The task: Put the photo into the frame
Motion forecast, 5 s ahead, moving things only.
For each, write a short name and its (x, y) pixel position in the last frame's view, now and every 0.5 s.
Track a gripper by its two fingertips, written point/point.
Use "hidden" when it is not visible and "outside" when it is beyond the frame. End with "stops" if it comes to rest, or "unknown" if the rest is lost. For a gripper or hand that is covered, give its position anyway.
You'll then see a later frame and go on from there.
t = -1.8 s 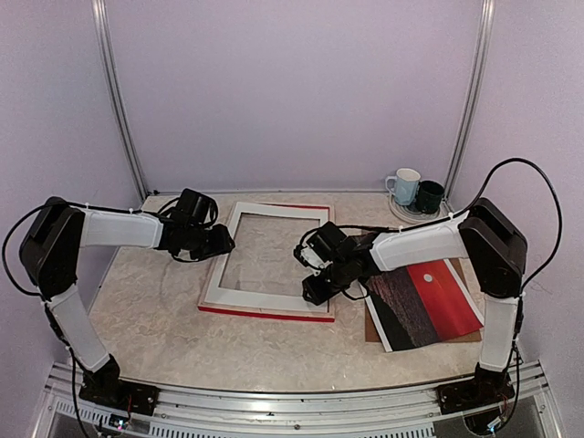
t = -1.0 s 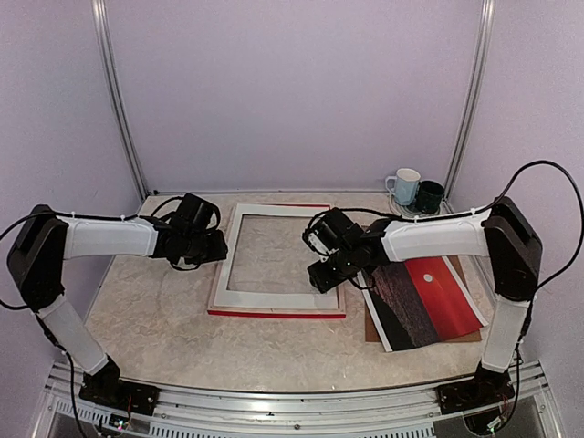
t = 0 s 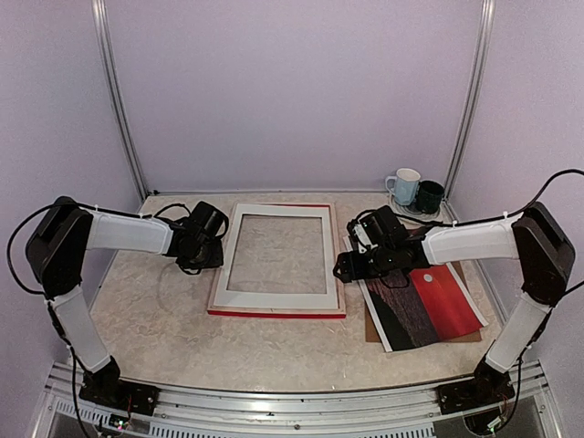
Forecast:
robot's left gripper: (205, 259)/(215, 258) (210, 270)/(220, 269) (211, 265)/(221, 264) (214, 265)/(224, 264) (220, 268)/(229, 267) (222, 271)/(232, 270) (219, 247)/(233, 245) (218, 203)/(233, 199) (221, 210)/(238, 207) (222, 213)/(243, 210) (221, 214)/(242, 211)
robot's right gripper: (334, 272)/(359, 269) (331, 279)/(355, 276) (330, 279)/(354, 276) (327, 279)/(351, 276) (326, 281)/(349, 278) (326, 281)/(350, 279) (340, 255)/(370, 250) (358, 273)/(389, 269) stops

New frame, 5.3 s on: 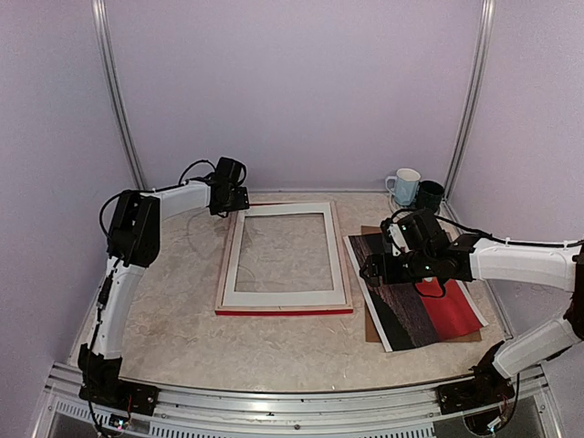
red wooden picture frame: (284, 256) (284, 256) (284, 256) (284, 256) (284, 264) (279, 272) stops
white mat border: (284, 253) (284, 253) (284, 253) (284, 253) (284, 261) (279, 269) stops
robot's left gripper: (221, 206)/(243, 202) (236, 206)/(265, 201) (254, 271)/(285, 272) (265, 295)/(295, 297) (268, 310)/(298, 314) (259, 321)/(289, 328) (250, 309)/(282, 314) (247, 299)/(279, 303) (240, 290)/(278, 293) (216, 277)/(251, 272) (200, 280)/(234, 272)
robot's right gripper: (361, 272)/(392, 269) (346, 249)/(379, 247) (338, 225)/(370, 223) (337, 223)/(369, 221) (334, 210)/(365, 208) (328, 211)/(357, 209) (325, 225)/(354, 220) (325, 224)/(354, 218) (338, 211)/(371, 206) (364, 310)/(401, 297) (377, 354)/(412, 332)

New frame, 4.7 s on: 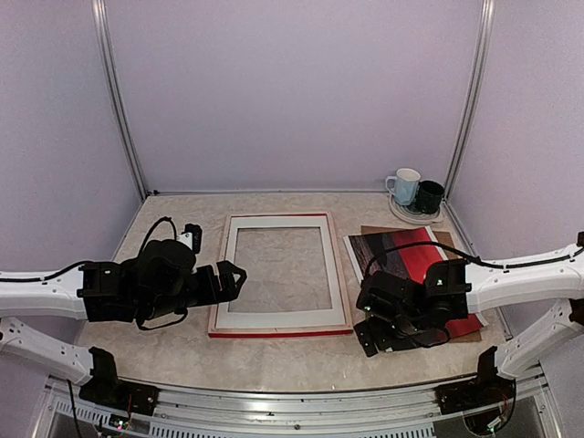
red sunset photo: (412, 286) (412, 286) (412, 286) (412, 285) (412, 284) (410, 284) (398, 278) (359, 243) (319, 200) (318, 251) (329, 249)
robot's left gripper: (210, 281)/(245, 275) (193, 281)/(227, 271) (193, 284)/(226, 274) (200, 286)/(233, 276) (202, 286)/(235, 277) (203, 287)/(236, 279) (204, 287)/(237, 278) (204, 288)/(237, 280) (193, 286)/(224, 275) (186, 288)/(216, 275) (187, 289)/(217, 276)
robot's right gripper: (360, 338)/(398, 320) (381, 350)/(414, 328) (385, 349)/(411, 329) (393, 342)/(415, 324) (391, 336)/(407, 322) (393, 330)/(395, 328) (387, 319)/(387, 318) (365, 260)/(365, 260) (327, 183)/(328, 182) (356, 275)/(356, 275) (367, 262)/(367, 262)

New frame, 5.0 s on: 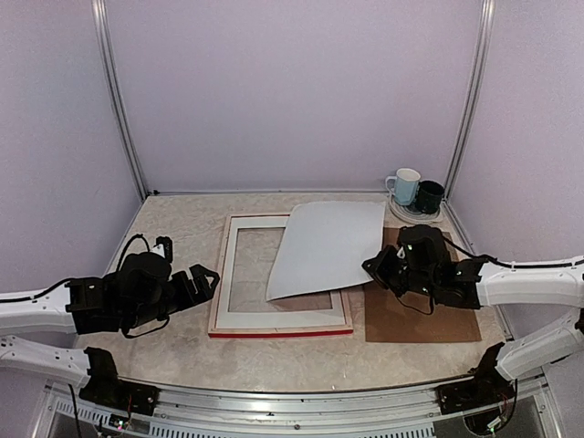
red sunset photo: (329, 248) (300, 257) (291, 255) (282, 253) (279, 256) (278, 260) (278, 263) stops
robot's right gripper: (364, 264)/(364, 264) (341, 280)/(341, 280) (330, 274)/(330, 274) (325, 262)/(325, 262) (319, 248)/(319, 248) (322, 270)/(322, 270) (321, 283)/(322, 283) (323, 286)/(324, 286) (319, 287)/(321, 289) (314, 280)/(326, 292) (310, 278)/(329, 294)

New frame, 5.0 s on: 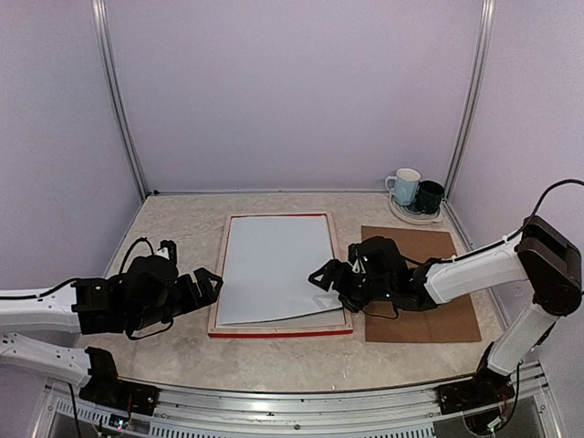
red wooden picture frame: (280, 272) (280, 272) (280, 272) (280, 272) (278, 271) (267, 268) (250, 266) stops
red sunset photo: (278, 267) (279, 269) (279, 269) (279, 269) (277, 268) (266, 265) (250, 263) stops
robot's left gripper: (190, 293)/(221, 280) (190, 293)/(222, 281) (192, 294)/(223, 281) (193, 295)/(225, 283) (194, 296)/(226, 284) (196, 296)/(227, 284) (197, 296)/(229, 284) (214, 268)/(249, 259) (303, 260)/(340, 260) (347, 272)/(380, 272) (344, 283)/(374, 278)
robot's right gripper: (310, 278)/(330, 294) (317, 275)/(342, 292) (329, 267)/(360, 280) (336, 266)/(359, 271) (333, 273)/(348, 276) (325, 270)/(329, 271) (301, 264)/(316, 267) (335, 238)/(370, 243) (428, 242)/(459, 256) (454, 266)/(482, 282) (451, 273)/(479, 287)

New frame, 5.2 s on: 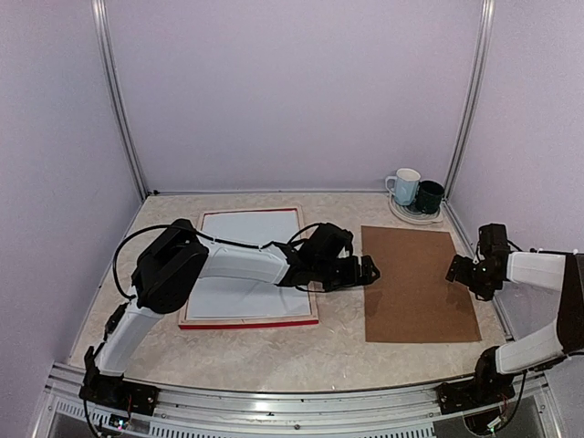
brown backing board: (415, 285) (415, 285) (412, 282) (407, 275) (401, 267) (390, 262) (374, 258) (364, 254) (360, 252) (361, 250) (363, 245)
robot's left gripper: (349, 282)/(378, 276) (361, 284)/(390, 278) (362, 284)/(391, 276) (354, 279)/(381, 269) (355, 259)/(383, 247) (345, 243)/(373, 229) (332, 236)/(361, 222) (321, 228)/(351, 212) (323, 227)/(352, 211) (324, 223)/(353, 207) (334, 212)/(361, 194)
robot's right gripper: (450, 273)/(478, 287) (447, 277)/(475, 291) (443, 275)/(469, 289) (436, 270)/(459, 283) (430, 270)/(452, 282) (414, 271)/(437, 281) (398, 270)/(421, 280) (374, 261)/(396, 271) (360, 252)/(382, 261) (359, 249)/(381, 259) (356, 237)/(376, 249)

